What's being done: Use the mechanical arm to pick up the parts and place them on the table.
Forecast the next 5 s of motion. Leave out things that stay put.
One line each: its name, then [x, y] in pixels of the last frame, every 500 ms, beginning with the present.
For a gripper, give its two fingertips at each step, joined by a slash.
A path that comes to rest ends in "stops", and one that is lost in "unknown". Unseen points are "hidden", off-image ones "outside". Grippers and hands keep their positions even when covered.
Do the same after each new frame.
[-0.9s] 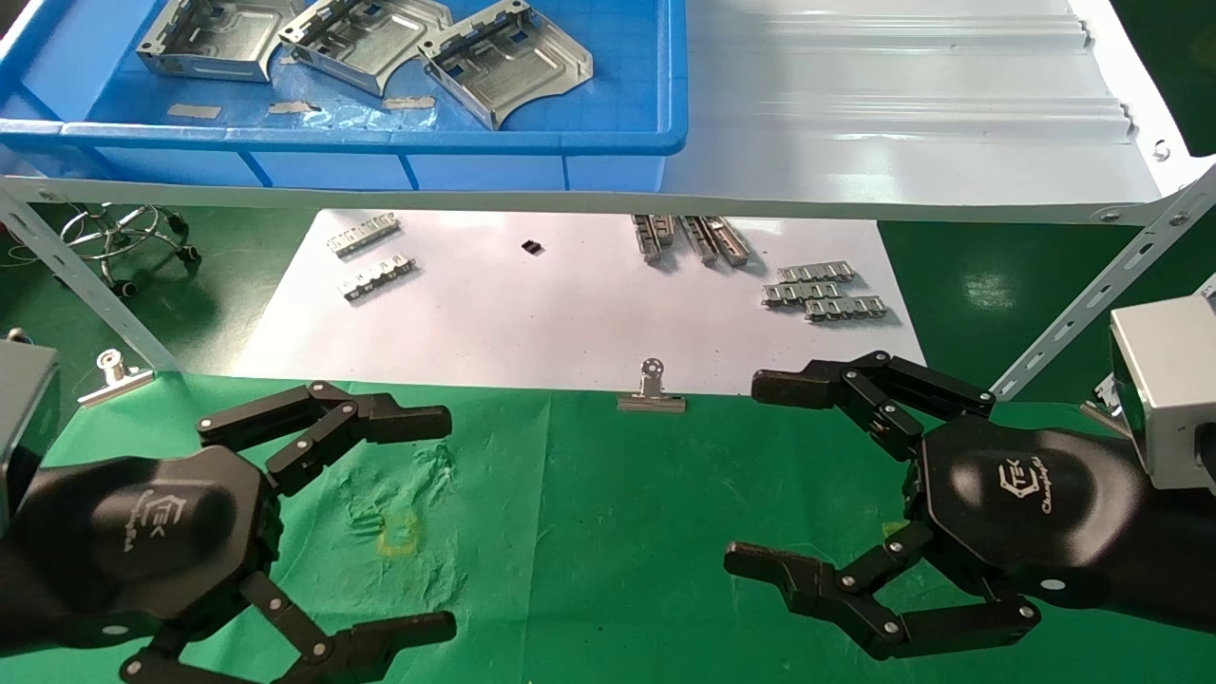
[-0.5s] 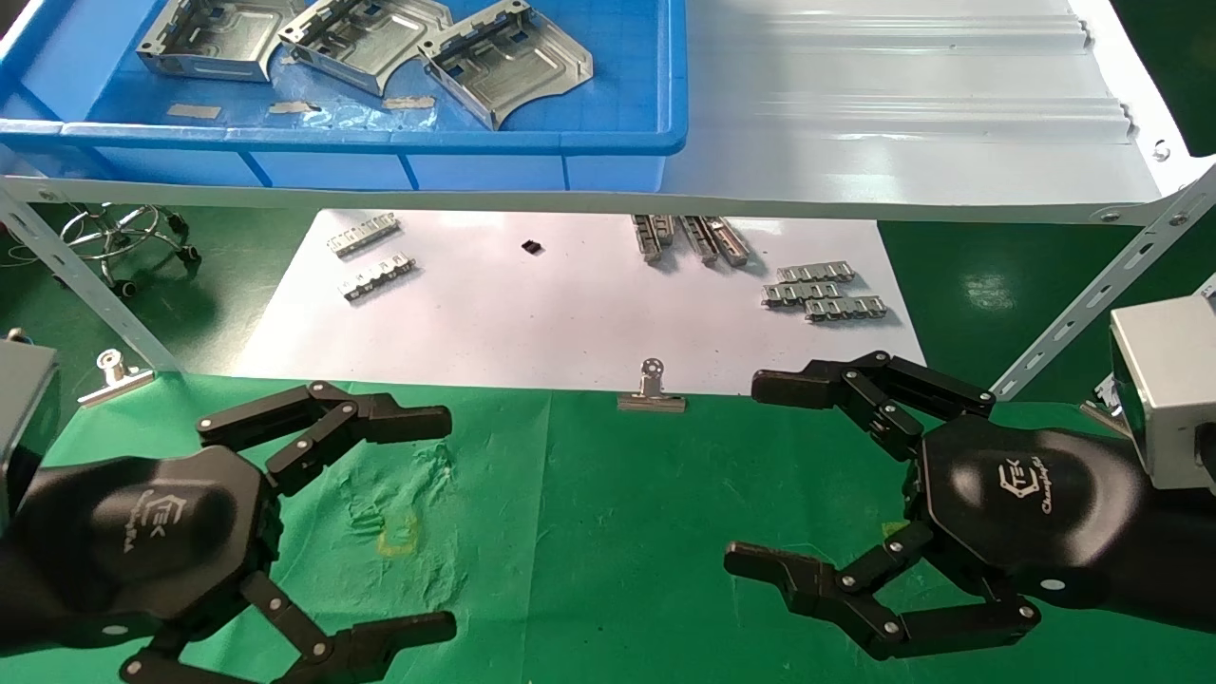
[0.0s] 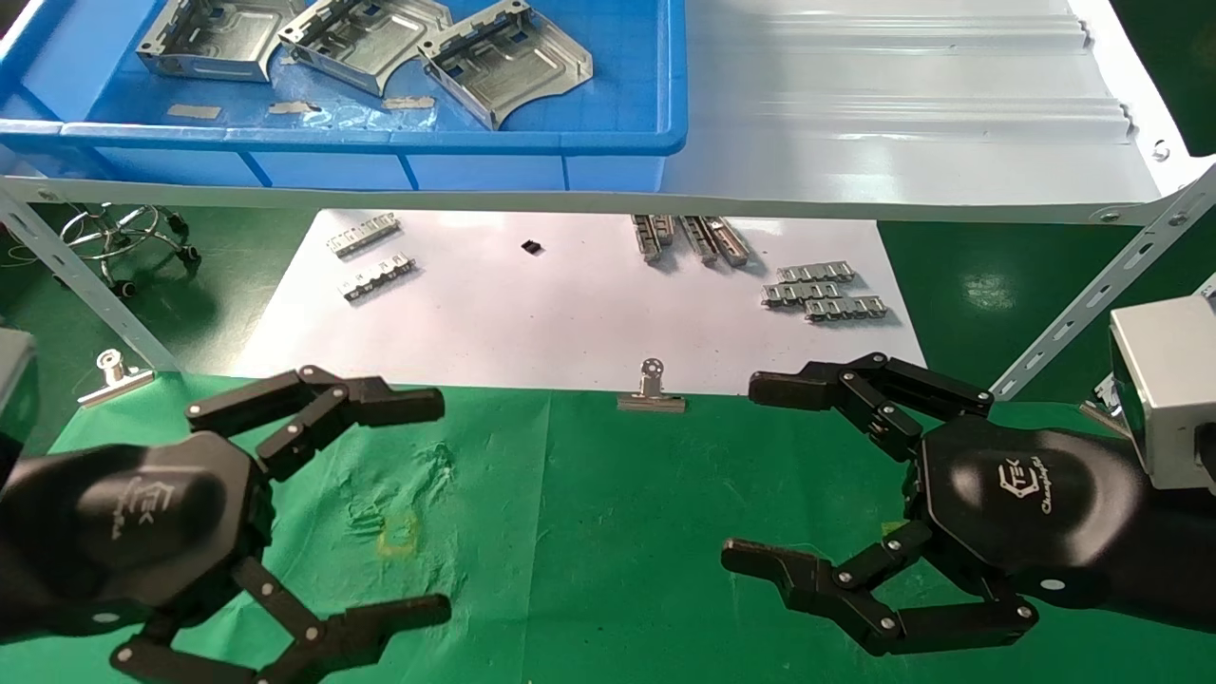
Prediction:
silver metal bracket: [365, 34] [365, 34] [365, 34] [365, 34] [365, 34] [365, 34] [355, 23] [352, 21] [379, 6] [425, 60] [435, 309]
robot's left gripper: [445, 542]/[436, 396] [531, 297]/[493, 197] [490, 98]/[433, 26] [428, 6]/outside [372, 22]/outside [347, 27]/outside [324, 26]/[294, 9] [314, 7]/[302, 0] outside outside [413, 270]/[410, 254]
robot's right gripper: [677, 557]/[698, 396] [666, 536]/[684, 408] [656, 496]/[665, 436] [655, 472]/[658, 457] stops

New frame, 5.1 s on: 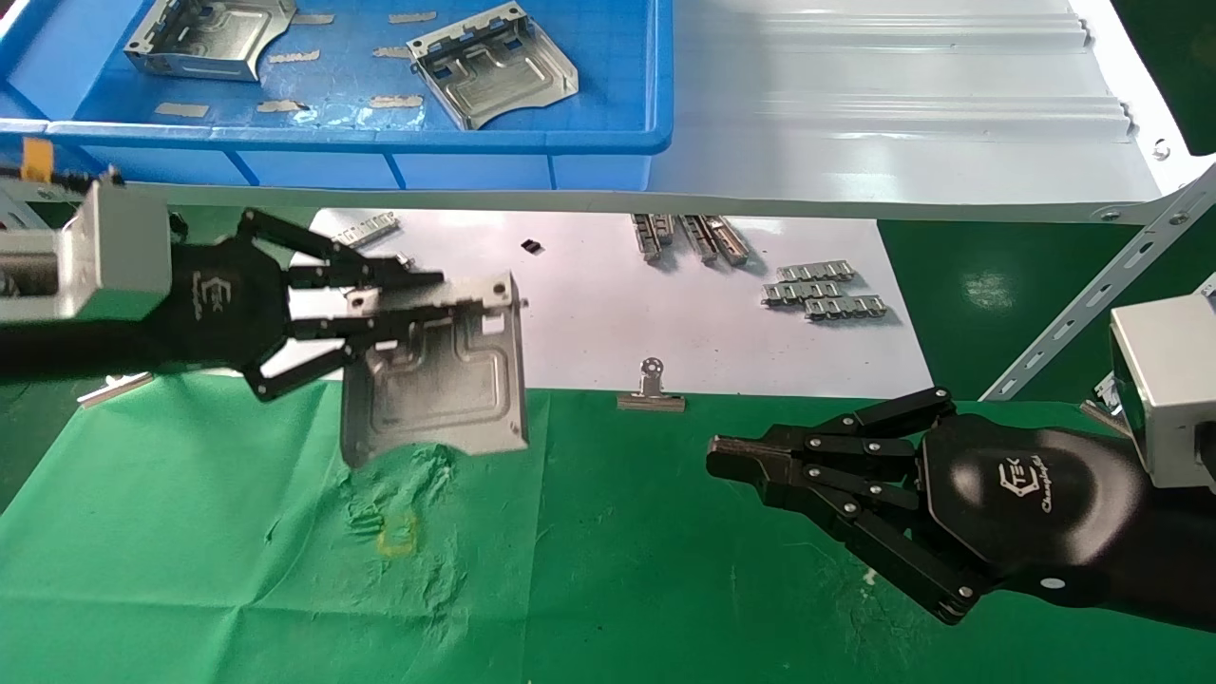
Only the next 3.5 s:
silver metal bracket: [435, 367] [399, 566] [387, 591] [382, 560] stops
robot's left gripper: [414, 329]/[412, 313] [396, 517]/[398, 504] [387, 543]/[390, 530] [378, 531]/[381, 520] [378, 512]/[380, 489] [394, 505]/[396, 447] [412, 511]/[407, 418] [420, 521]/[412, 409]
robot's right gripper: [656, 468]/[657, 460] [656, 468]/[657, 460] [656, 468]/[657, 460] [656, 468]/[657, 460] [656, 468]/[657, 460] [656, 468]/[657, 460] [655, 477]/[659, 452] [658, 509]/[670, 426]

